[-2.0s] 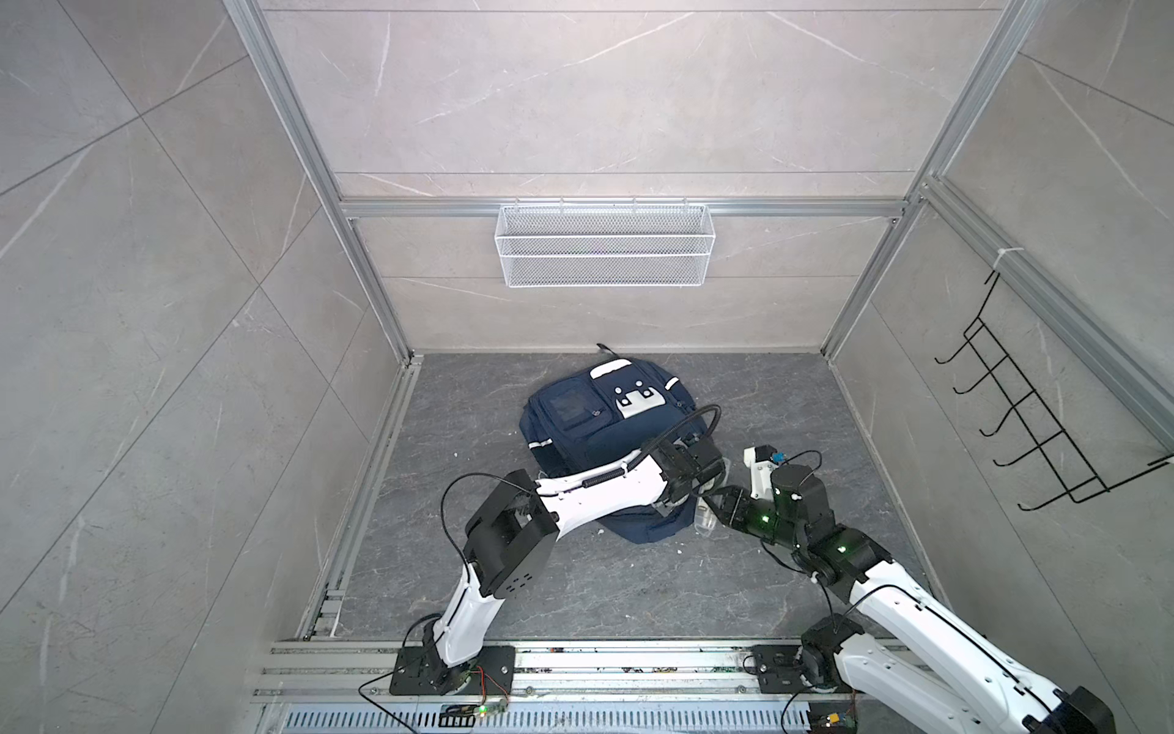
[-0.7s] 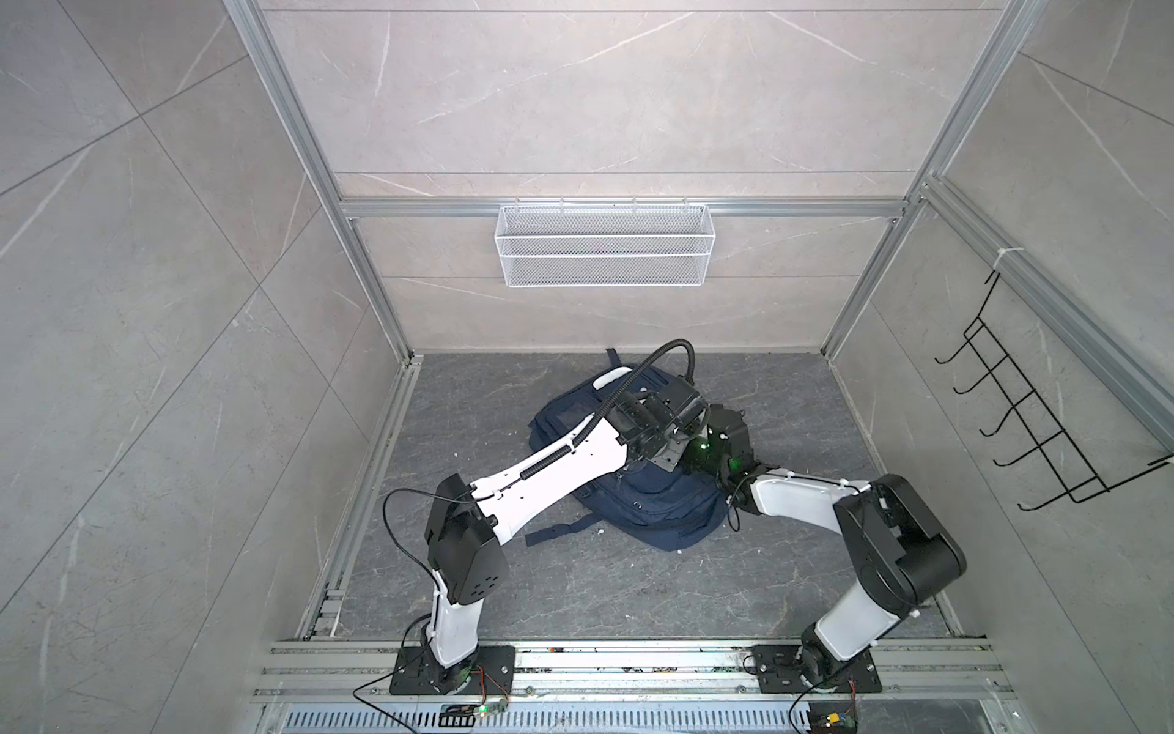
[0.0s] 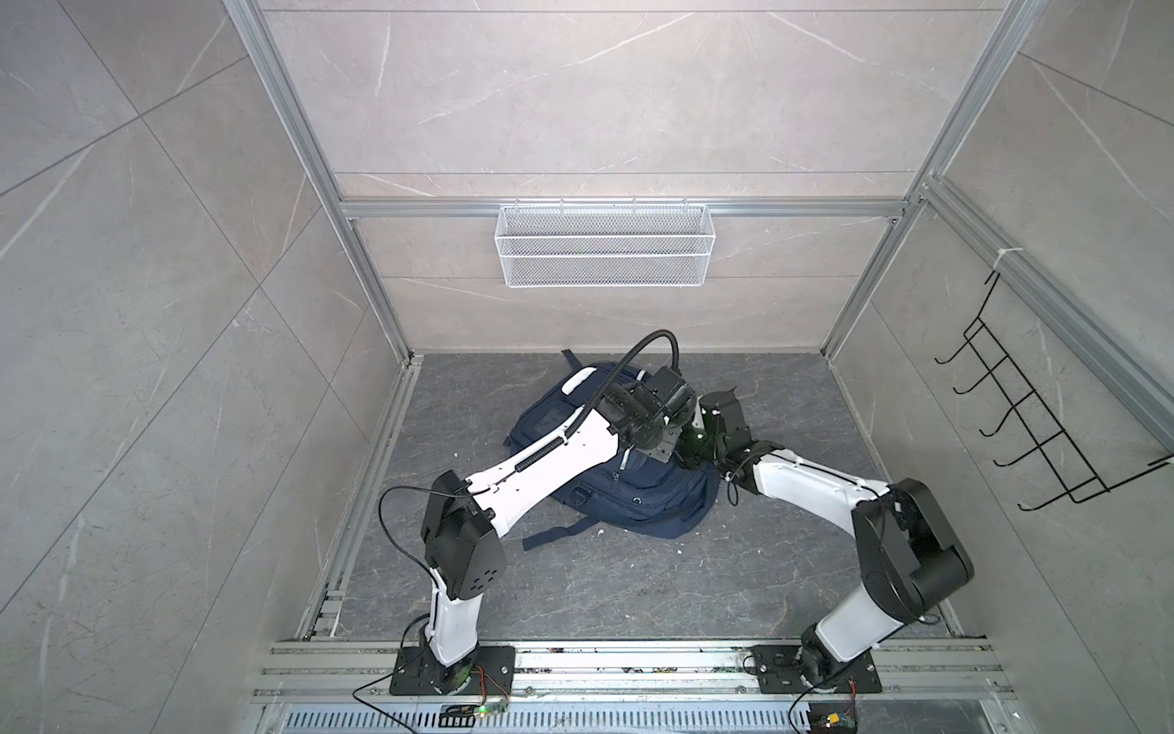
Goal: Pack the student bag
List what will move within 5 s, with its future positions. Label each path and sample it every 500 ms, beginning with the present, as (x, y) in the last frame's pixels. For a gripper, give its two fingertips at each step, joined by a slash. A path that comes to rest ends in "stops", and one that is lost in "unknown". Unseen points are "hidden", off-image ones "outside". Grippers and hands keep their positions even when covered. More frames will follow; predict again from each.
navy blue backpack: (614, 450) (620, 444) (627, 438) (631, 437) (635, 437) (635, 437) (637, 437) (640, 443) (638, 448) stops
left gripper: (668, 453)/(658, 457) (686, 449)/(677, 452) (683, 455)/(674, 460) (652, 455)/(645, 463) (626, 444)/(622, 453) (629, 446)/(625, 456) (629, 453)/(624, 463) (628, 456)/(623, 465) (621, 461)/(615, 470) (601, 458)/(596, 468) (598, 442)/(591, 451)
right gripper: (673, 440)/(670, 453) (703, 453)/(699, 467) (702, 486)/(700, 498) (673, 496)/(672, 507) (651, 490)/(649, 501) (648, 488)/(646, 499) (655, 491)/(653, 502) (658, 497)/(657, 508) (670, 506)/(670, 517) (677, 504)/(677, 515) (637, 515)/(639, 526)

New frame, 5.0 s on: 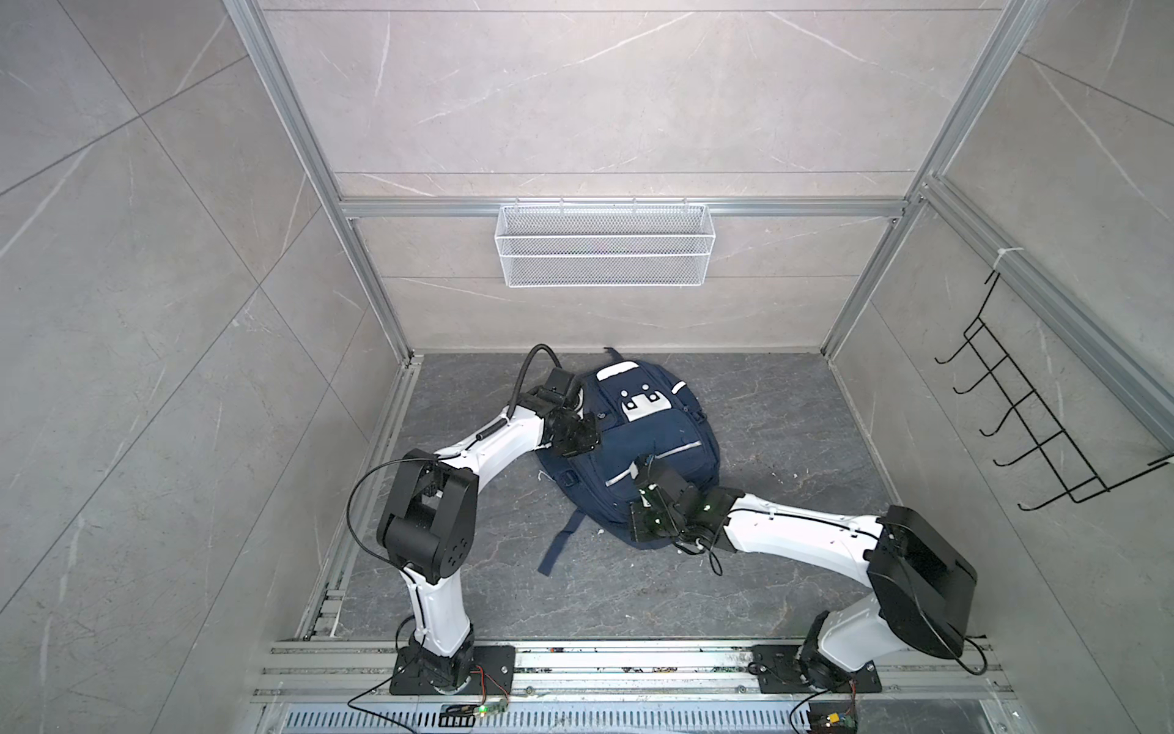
left gripper: (598, 440)/(591, 450) (580, 468)/(574, 477) (599, 478)/(594, 487) (585, 477)/(580, 487) (569, 467)/(563, 476) (567, 456)/(562, 465) (561, 477)/(556, 486) (583, 486)/(578, 495) (583, 486)/(578, 495) (600, 483)/(593, 492) (621, 477)/(613, 486)
right gripper: (635, 516)/(637, 527) (613, 516)/(614, 527) (618, 514)/(620, 525) (646, 507)/(648, 518) (661, 503)/(663, 514) (641, 515)/(643, 526) (626, 519)/(627, 530) (610, 521)/(612, 532) (631, 523)/(635, 534) (663, 491)/(665, 501) (674, 468)/(675, 477)

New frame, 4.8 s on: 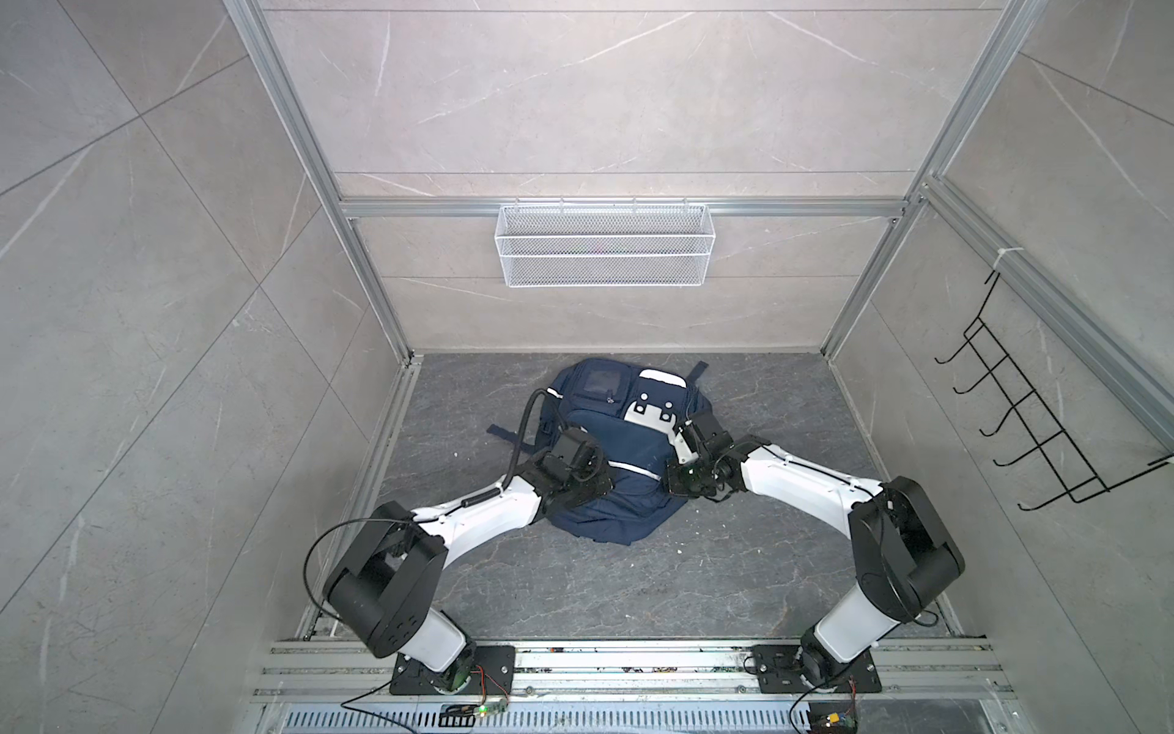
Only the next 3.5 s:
navy blue backpack: (622, 446) (623, 437) (629, 431) (668, 425) (679, 424) stops
left gripper: (613, 481)/(605, 490) (630, 472)/(623, 481) (642, 470)/(635, 479) (670, 467)/(664, 482) (580, 449)/(583, 466) (515, 454)/(523, 474) (488, 458)/(495, 478) (477, 472)/(482, 490)
right gripper: (670, 477)/(671, 486) (678, 458)/(680, 467) (688, 451)/(690, 461) (721, 447)/(719, 462) (742, 457)/(739, 473) (747, 461)/(744, 477) stops

